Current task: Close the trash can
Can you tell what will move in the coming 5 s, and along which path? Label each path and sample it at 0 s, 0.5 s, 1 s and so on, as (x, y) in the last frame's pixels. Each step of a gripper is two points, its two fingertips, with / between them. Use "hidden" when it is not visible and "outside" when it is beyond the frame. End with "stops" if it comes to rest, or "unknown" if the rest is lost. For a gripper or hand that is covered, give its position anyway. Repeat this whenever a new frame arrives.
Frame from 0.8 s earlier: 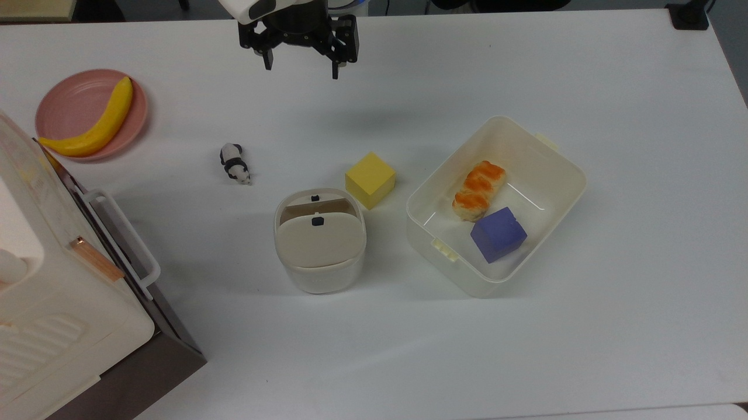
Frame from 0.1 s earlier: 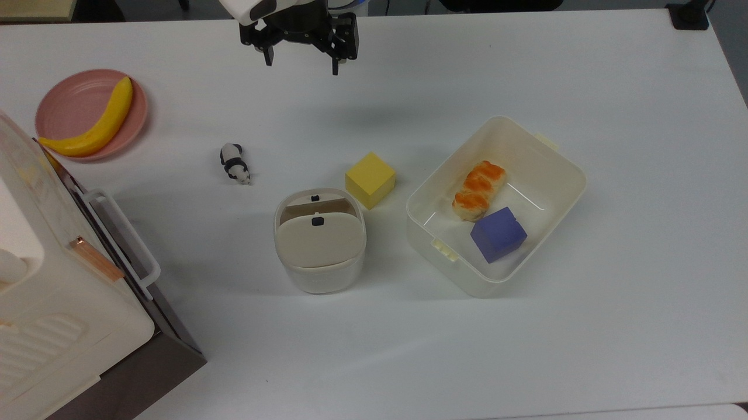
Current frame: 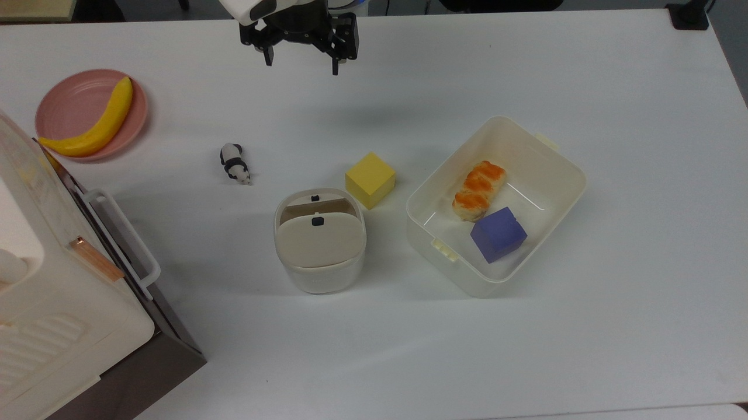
gripper: (274, 62)/(334, 70) (275, 62)/(335, 70) (272, 64)/(332, 72) (285, 93)/(341, 100) (301, 125)/(332, 127) (305, 163)/(305, 163) (313, 229)/(314, 229) (315, 233)/(315, 233) (317, 235)/(318, 235) (336, 209)/(337, 209) (340, 213)/(341, 213)

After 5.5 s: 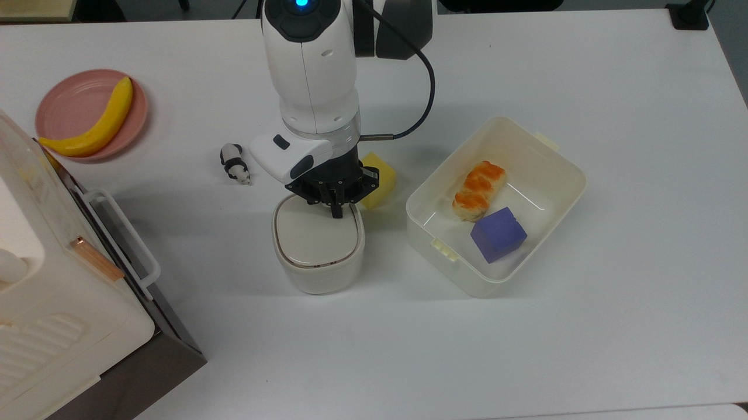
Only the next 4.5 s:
gripper: (340, 213)/(341, 213) (342, 214)/(342, 214) (342, 214)/(342, 214) (342, 214)/(342, 214) (323, 212)/(324, 212) (290, 199)/(290, 199) (322, 203)/(323, 203) (330, 205)/(331, 205) (337, 155)/(338, 155) (317, 103)/(358, 100)

